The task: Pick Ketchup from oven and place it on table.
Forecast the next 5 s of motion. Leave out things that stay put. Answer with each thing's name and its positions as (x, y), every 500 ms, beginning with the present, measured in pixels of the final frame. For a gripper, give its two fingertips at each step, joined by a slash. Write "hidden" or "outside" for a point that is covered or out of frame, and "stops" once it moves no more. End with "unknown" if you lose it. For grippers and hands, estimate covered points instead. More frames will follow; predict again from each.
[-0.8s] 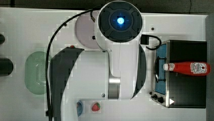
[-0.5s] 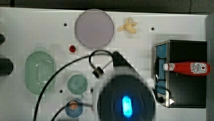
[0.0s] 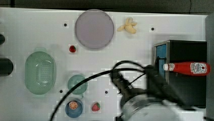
red ketchup bottle: (188, 68) (188, 68) (188, 68) (188, 68) (188, 68) (189, 66) (190, 65) (194, 62) (185, 57) hidden hidden
gripper: (137, 101)/(119, 77) (168, 86)/(161, 65) (188, 85)/(183, 65) (202, 75)/(200, 55) (193, 75)/(193, 57) (195, 74)/(196, 58) (193, 73)/(194, 61) (193, 76)/(193, 63) (203, 65)/(200, 49) (153, 56)/(145, 41) (112, 52)/(102, 41)

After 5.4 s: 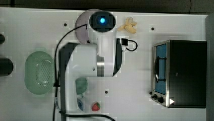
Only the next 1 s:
gripper: (107, 60)/(98, 51) (115, 70)/(108, 62) (117, 74)/(110, 64)

